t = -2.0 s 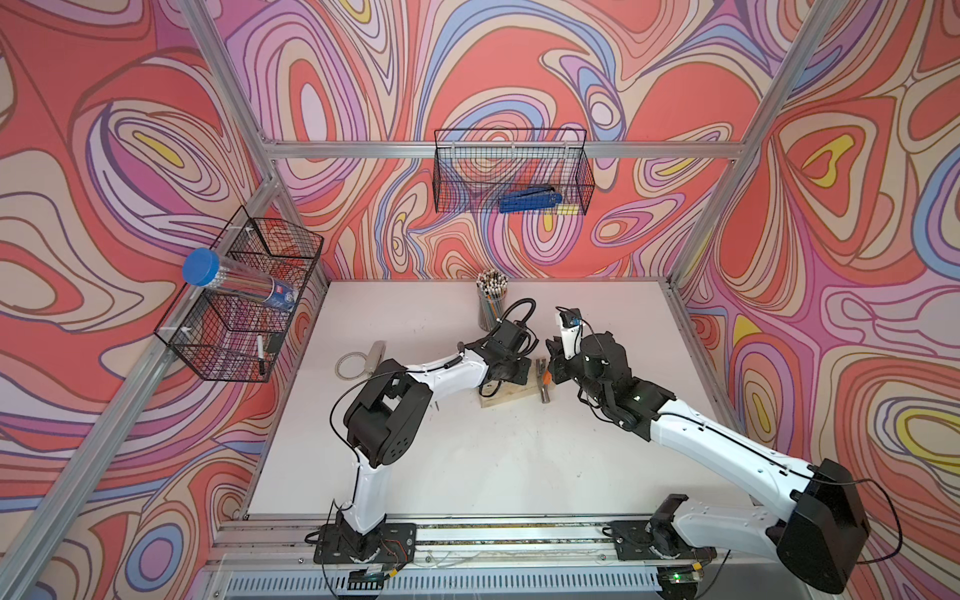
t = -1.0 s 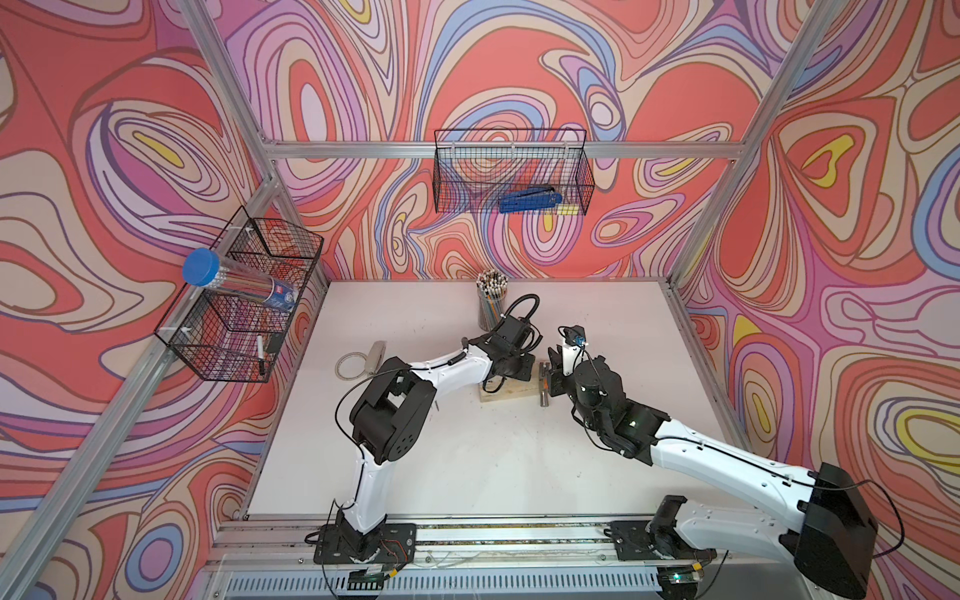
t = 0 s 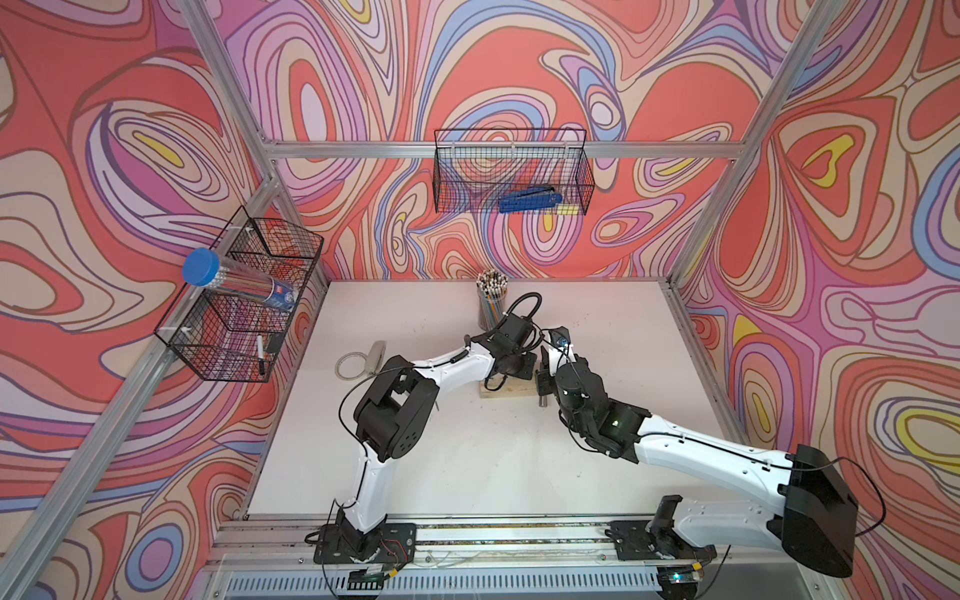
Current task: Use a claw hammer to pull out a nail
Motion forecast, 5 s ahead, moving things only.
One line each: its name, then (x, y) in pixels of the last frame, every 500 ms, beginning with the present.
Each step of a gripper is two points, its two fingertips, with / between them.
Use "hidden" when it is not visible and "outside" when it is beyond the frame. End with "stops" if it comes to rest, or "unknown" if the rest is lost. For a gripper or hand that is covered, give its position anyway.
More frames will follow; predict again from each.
claw hammer with orange and black handle: (546, 381) (547, 382) (550, 385) (552, 387) (554, 390) (554, 390) (557, 394) (562, 399) (572, 402) (578, 388) (590, 370)
steel nail: hidden hidden (544, 371) (545, 372) (546, 374) (547, 375) hidden hidden (558, 385) (562, 372) (573, 358)
robot's right gripper: (541, 350)/(548, 348) (542, 353)/(549, 351) (549, 358)/(556, 357) (553, 363)/(561, 362) (558, 368)/(566, 367) (553, 366)/(561, 365) (554, 371)/(561, 368) (554, 375)/(562, 372) (573, 381)/(580, 380) (585, 356)/(593, 354) (598, 347)/(606, 345)

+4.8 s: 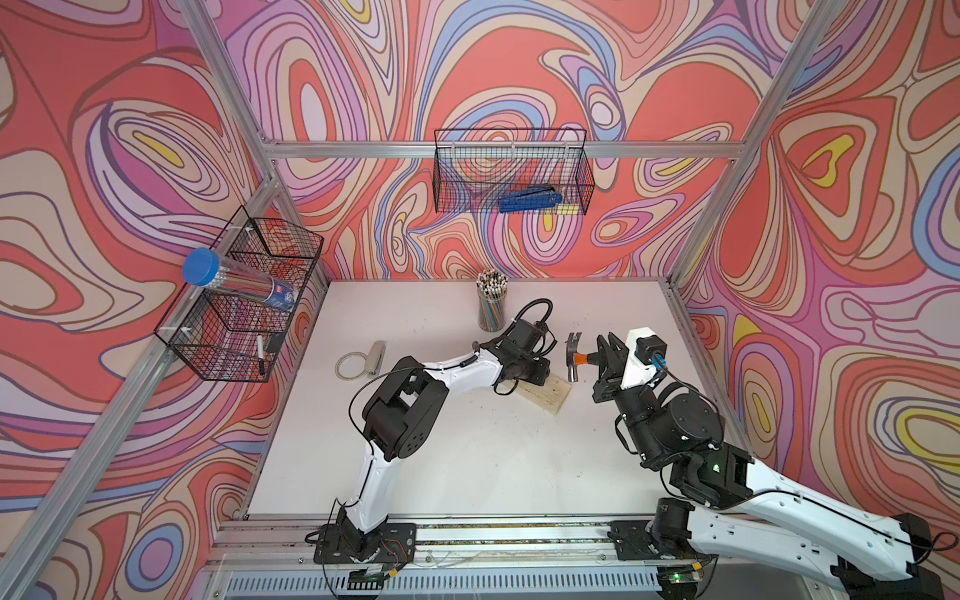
claw hammer with orange and black handle: (590, 358) (590, 387) (576, 374) (572, 371) (566, 375) (563, 376) (564, 382) (568, 391) stops
steel nail: (570, 343) (576, 381) (558, 376) (546, 381) (537, 387) (530, 389) (507, 390) (473, 390) (457, 394) (449, 394) (449, 394)
robot's left gripper: (537, 375)/(546, 378) (519, 369)/(531, 373) (490, 384)/(506, 389) (494, 391)/(509, 401) (511, 399)/(522, 414) (518, 397)/(526, 408) (522, 400)/(523, 401) (486, 380)/(487, 380) (445, 409)/(446, 409) (447, 400)/(448, 400) (442, 401)/(449, 400)
robot's right gripper: (600, 337)/(609, 335) (594, 351)/(602, 349) (578, 326)/(585, 325) (581, 319)/(586, 319) (575, 322)/(579, 323) (571, 323)/(575, 324) (566, 333)/(570, 334) (572, 341)/(576, 342) stops

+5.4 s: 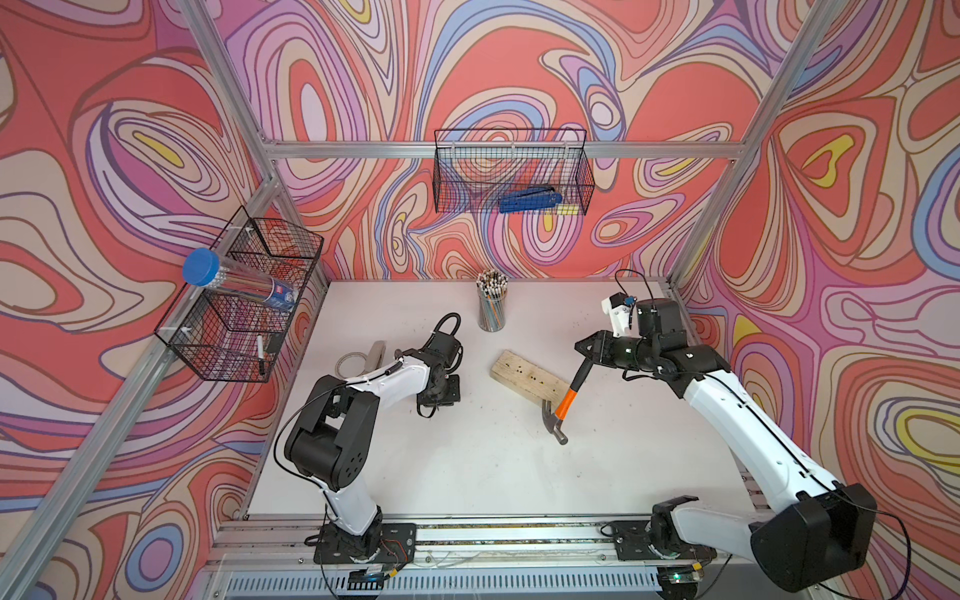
claw hammer with orange and black handle: (571, 394) (579, 371) (588, 354) (595, 345) (597, 351) (599, 356) (601, 360) stops
robot's left gripper: (443, 400)/(450, 399) (461, 385)/(472, 385) (463, 385)/(493, 390) (470, 386)/(502, 394) (473, 385)/(505, 392) (475, 388)/(506, 394) (475, 387)/(507, 394) (468, 385)/(501, 390) (396, 356)/(433, 352) (360, 370)/(397, 366) (362, 368)/(398, 363)
robot's right gripper: (576, 346)/(581, 347) (595, 324)/(600, 325) (610, 303)/(615, 305) (620, 311)/(625, 314) (627, 320)/(631, 323) (627, 346)/(636, 357) (630, 355)/(641, 369) (623, 353)/(644, 377) (617, 336)/(651, 350) (615, 343)/(651, 350) (619, 348)/(654, 355)

